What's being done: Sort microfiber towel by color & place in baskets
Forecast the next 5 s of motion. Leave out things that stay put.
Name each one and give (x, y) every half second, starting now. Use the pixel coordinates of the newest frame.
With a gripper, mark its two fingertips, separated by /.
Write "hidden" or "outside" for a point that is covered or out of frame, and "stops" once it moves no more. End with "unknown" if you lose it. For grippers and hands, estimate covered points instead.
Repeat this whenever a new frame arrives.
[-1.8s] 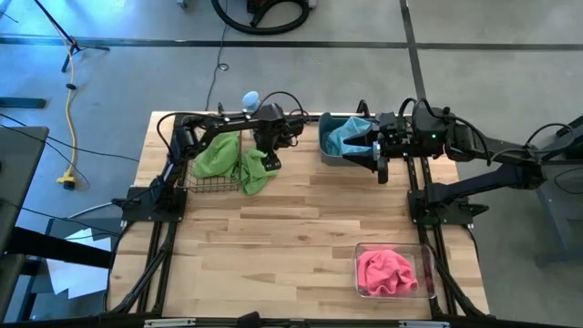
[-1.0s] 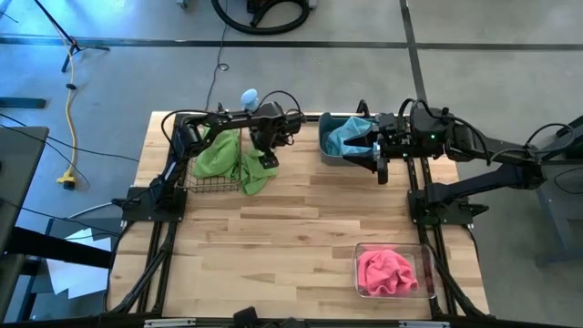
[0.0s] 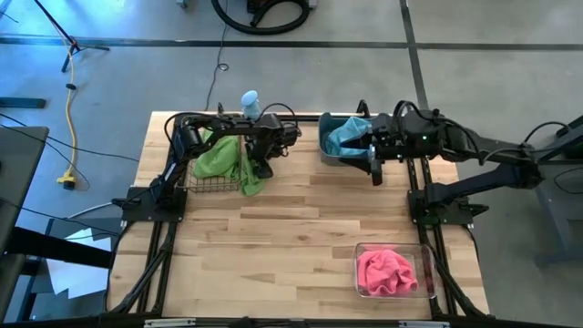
green microfiber towel: (255, 169) (254, 169) (253, 170) (256, 172) (268, 180) (288, 198) (308, 215) (311, 195) (303, 168) (301, 160) (270, 131)
robot's left gripper: (249, 160)/(253, 173) (250, 162)/(254, 171) (253, 166)/(253, 166) (260, 163)/(260, 163) (270, 171)/(270, 171) (292, 201)/(292, 201) (306, 216)/(306, 216) (304, 190)/(304, 190) (294, 158)/(294, 158) (294, 152)/(294, 152) (268, 118)/(268, 118)
robot's right gripper: (340, 159)/(341, 146) (337, 161)/(338, 148) (337, 161)/(338, 148) (337, 162)/(339, 149) (337, 162)/(339, 149) (338, 160)/(339, 148) (345, 158)/(345, 145) (361, 152)/(360, 139) (359, 148)/(358, 134) stops

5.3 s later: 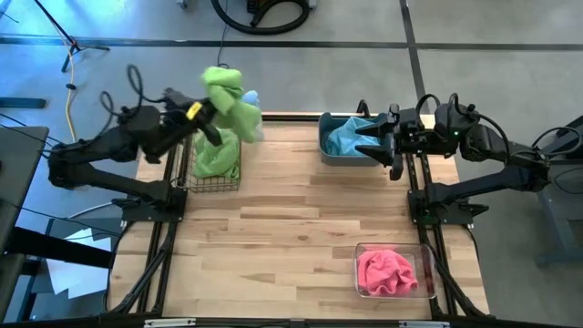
green microfiber towel: (232, 103) (201, 105) (204, 115) (207, 124) (210, 137) (215, 153) stops
robot's left gripper: (224, 97)/(224, 97) (192, 97)/(192, 97) (181, 84)/(181, 84) (190, 101)/(190, 101) (202, 119)/(202, 119) (211, 152)/(211, 152) (210, 167)/(210, 167) (210, 166)/(212, 166) (209, 152)/(218, 156) (202, 140)/(212, 145) (209, 118)/(219, 123)
robot's right gripper: (355, 148)/(356, 133) (355, 145)/(356, 130) (355, 143)/(356, 128) (355, 143)/(356, 128) (355, 144)/(356, 129) (355, 144)/(356, 130) (346, 148)/(348, 134) stops

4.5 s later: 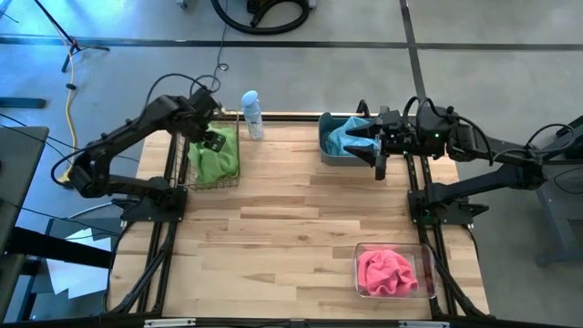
robot's left gripper: (202, 140)/(212, 145) (209, 118)/(219, 123) (237, 107)/(236, 118) (254, 130)/(250, 144) (234, 126)/(231, 141) (231, 132)/(227, 146) (242, 137)/(241, 152) (241, 136)/(241, 152) (244, 162)/(244, 162) (237, 169)/(237, 169) (232, 173)/(232, 173)
robot's right gripper: (344, 148)/(346, 134) (344, 147)/(346, 132) (348, 140)/(350, 124) (365, 136)/(365, 121) (372, 134)/(372, 120) (372, 134)/(372, 120) (369, 142)/(370, 127) (369, 143)/(369, 128) (374, 150)/(374, 149) (371, 158)/(371, 158) (367, 169)/(367, 169)

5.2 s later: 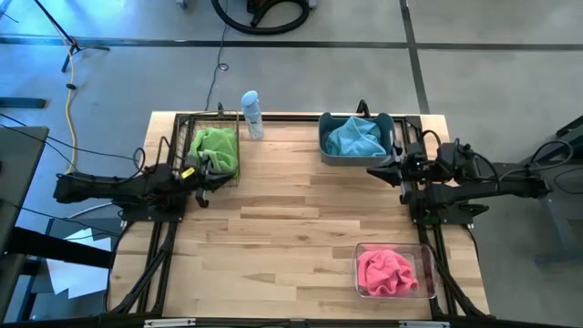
robot's right gripper: (367, 171)/(367, 171) (370, 177)/(370, 177) (379, 180)/(379, 180) (377, 189)/(377, 189) (373, 192)/(373, 192) (367, 197)/(367, 197) stops

